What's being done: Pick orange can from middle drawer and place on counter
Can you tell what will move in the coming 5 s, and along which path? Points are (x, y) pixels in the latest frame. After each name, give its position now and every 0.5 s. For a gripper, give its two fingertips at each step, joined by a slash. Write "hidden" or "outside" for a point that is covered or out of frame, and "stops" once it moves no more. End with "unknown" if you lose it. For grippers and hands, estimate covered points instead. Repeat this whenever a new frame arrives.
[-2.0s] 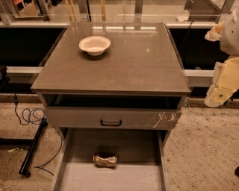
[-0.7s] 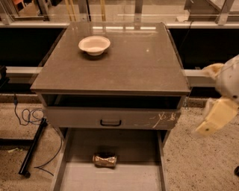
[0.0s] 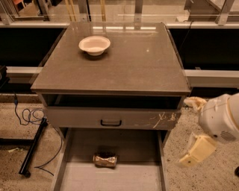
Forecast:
robot gripper with yellow fingers: (184, 101)/(179, 164) (167, 105)/(173, 173) (157, 113)/(164, 179) (151, 121)/(153, 185) (146, 130)/(143, 190) (143, 136)/(139, 190) (142, 138)/(136, 187) (131, 142)/(126, 189) (120, 145)/(116, 190) (112, 146)/(108, 189) (111, 143)/(105, 184)

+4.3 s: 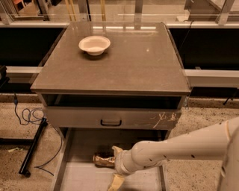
robot gripper with yellow fingers: (113, 147)/(109, 190) (111, 144)/(106, 185) (109, 141)/(104, 180) (108, 141)/(102, 176) (106, 145)/(101, 174) (104, 150)/(101, 171) (104, 152)/(101, 170) (103, 153)/(101, 169) (102, 154)/(100, 168) (103, 151)/(101, 167) (104, 148)/(102, 164)

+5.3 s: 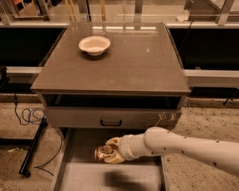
orange can: (108, 152) (115, 140) (118, 135) (115, 142) (101, 167) hidden hidden (82, 178) (89, 139) (94, 109) (92, 103)
robot gripper with yellow fingers: (106, 144)/(105, 161) (114, 130)/(112, 148) (117, 126)/(115, 144) (113, 131)/(112, 152) (98, 157)/(98, 173) (79, 184)/(81, 190) (76, 182)/(79, 190) (79, 164)/(84, 186) (87, 125)/(90, 151) (92, 96)/(95, 120) (90, 90)/(93, 114)

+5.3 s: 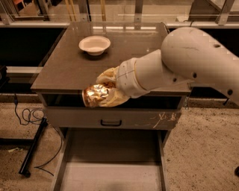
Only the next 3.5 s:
orange can: (99, 94) (111, 78) (122, 69) (123, 68) (123, 67) (123, 66) (122, 66) (123, 64)
robot gripper with yellow fingers: (97, 81)/(99, 104) (109, 65)/(111, 88) (120, 57)/(122, 79) (122, 56)/(122, 76) (122, 56)/(121, 75) (122, 56)/(121, 75) stops

